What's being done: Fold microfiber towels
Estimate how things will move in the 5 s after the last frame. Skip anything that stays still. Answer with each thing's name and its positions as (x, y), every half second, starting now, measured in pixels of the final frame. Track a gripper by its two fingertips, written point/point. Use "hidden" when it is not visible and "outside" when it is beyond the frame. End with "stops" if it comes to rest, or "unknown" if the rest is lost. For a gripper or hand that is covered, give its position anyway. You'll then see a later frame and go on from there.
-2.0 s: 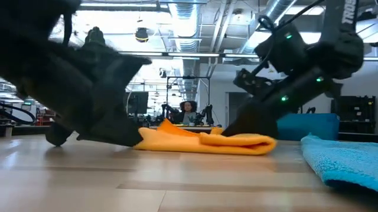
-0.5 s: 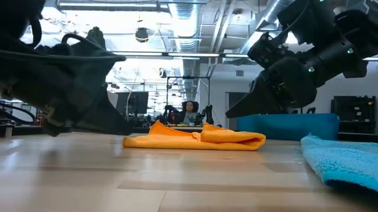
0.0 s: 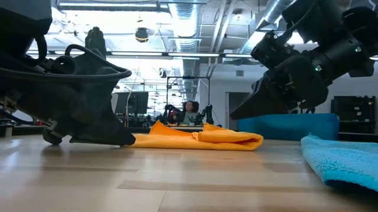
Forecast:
orange microfiber towel: (193, 139) (193, 139) (193, 139) (193, 139) (194, 140) (194, 139) (193, 137) (198, 129) (207, 124) (209, 128) (212, 132)
robot's left gripper: (126, 153)/(129, 153) (130, 153)/(130, 153) (130, 153)/(130, 153) (129, 154)/(129, 154) (129, 154)/(129, 154) (123, 146)/(123, 146) (140, 119)/(140, 119) (175, 85)/(175, 85) (228, 94)/(228, 94) (244, 112)/(244, 112) (245, 122)/(245, 122)
robot's right gripper: (231, 118)/(230, 117) (225, 108)/(223, 108) (223, 149)/(223, 149) (216, 118)/(216, 117) (202, 145)/(202, 144) (222, 117)/(222, 117) (224, 147)/(224, 147) stops

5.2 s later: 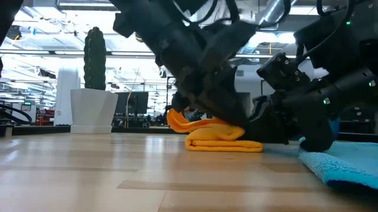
orange microfiber towel: (213, 134) (213, 134) (213, 134) (213, 134) (215, 134) (218, 133) (221, 131) (224, 133) stops
robot's left gripper: (244, 128)/(244, 128) (246, 137)/(246, 137) (254, 129)/(265, 124) (206, 68)/(215, 66) (139, 145)/(142, 150) (187, 129)/(188, 131) (208, 112)/(209, 113) (224, 125)/(226, 125) (237, 132)/(239, 132) (224, 100)/(225, 99) (203, 92)/(204, 92)
robot's right gripper: (227, 140)/(226, 137) (233, 131)/(232, 129) (231, 145)/(231, 143) (232, 146)/(232, 143) (233, 146)/(232, 143) (233, 146)/(233, 143) (233, 144)/(232, 141) (245, 129)/(244, 125) (235, 87)/(235, 86) (193, 92)/(194, 92) (196, 120)/(198, 116)

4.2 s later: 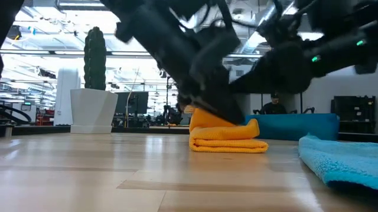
orange microfiber towel: (224, 133) (226, 133) (228, 133) (229, 132) (238, 138) (244, 138) (245, 138) (245, 139) stops
robot's left gripper: (239, 123)/(241, 123) (209, 91)/(211, 91) (200, 92)/(202, 92) (193, 120)/(194, 121) (206, 113)/(207, 114) (218, 86)/(218, 86) (234, 96)/(234, 96) (243, 127)/(243, 127) (244, 152)/(244, 152) (231, 80)/(231, 80) (222, 65)/(222, 65)
robot's right gripper: (224, 92)/(224, 91) (181, 108)/(182, 105) (200, 125)/(202, 121) (206, 124)/(208, 120) (234, 144)/(234, 140) (230, 104)/(231, 102) (232, 92)/(233, 93) (222, 130)/(223, 130) (223, 127)/(225, 127) (234, 80)/(233, 84) (243, 100)/(242, 102)

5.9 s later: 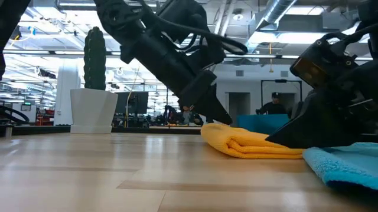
orange microfiber towel: (249, 143) (249, 144) (249, 145) (249, 145) (250, 144) (250, 145) (252, 144) (252, 144) (252, 144) (239, 143) (223, 142)
robot's left gripper: (229, 123)/(229, 123) (231, 98)/(231, 98) (229, 136)/(229, 136) (229, 118)/(229, 118) (240, 125)/(240, 125) (232, 140)/(232, 140) (217, 64)/(217, 64) (227, 15)/(227, 15) outside outside outside
robot's right gripper: (267, 153)/(266, 153) (263, 96)/(262, 97) (262, 160)/(261, 159) (258, 109)/(257, 109) (219, 151)/(219, 151) (225, 156)/(225, 156) (234, 82)/(233, 81) outside/(289, 7) (263, 60)/(263, 61) (248, 139)/(248, 139) (191, 115)/(192, 115)

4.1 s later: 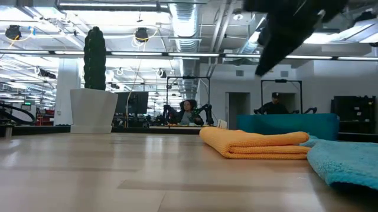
orange microfiber towel: (252, 144) (236, 143) (220, 142) (204, 141) (206, 142) (208, 142) (208, 143) (206, 142) (207, 128) (223, 115) (261, 112)
robot's left gripper: outside outside outside outside outside outside outside outside outside outside (100, 0)/outside
robot's right gripper: (258, 75)/(258, 75) (245, 147)/(244, 147) (191, 95)/(191, 96) (204, 78)/(204, 78) (204, 155)/(204, 155) (213, 64)/(214, 65) (204, 118)/(203, 117) (209, 153)/(208, 152) (210, 121)/(210, 122) (232, 93)/(232, 93) (280, 97)/(281, 97)

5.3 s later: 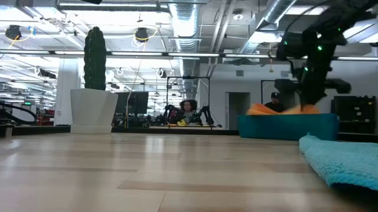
orange microfiber towel: (283, 115) (283, 118) (283, 121) stops
robot's left gripper: outside outside outside (99, 8)/(97, 3) (101, 8)/(99, 2) (100, 8)/(98, 3) (104, 8)/(103, 2) (105, 9)/(104, 4) (105, 9)/(104, 4) (115, 15)/(116, 11) (159, 13)/(162, 7)
robot's right gripper: (303, 111)/(304, 111) (300, 109)/(314, 108) (264, 113)/(267, 113) (264, 124)/(266, 124) (256, 110)/(256, 110) (247, 117)/(248, 117) (271, 105)/(272, 105) (263, 130)/(264, 130) (281, 104)/(281, 104) (303, 123)/(304, 123) (325, 91)/(326, 93)

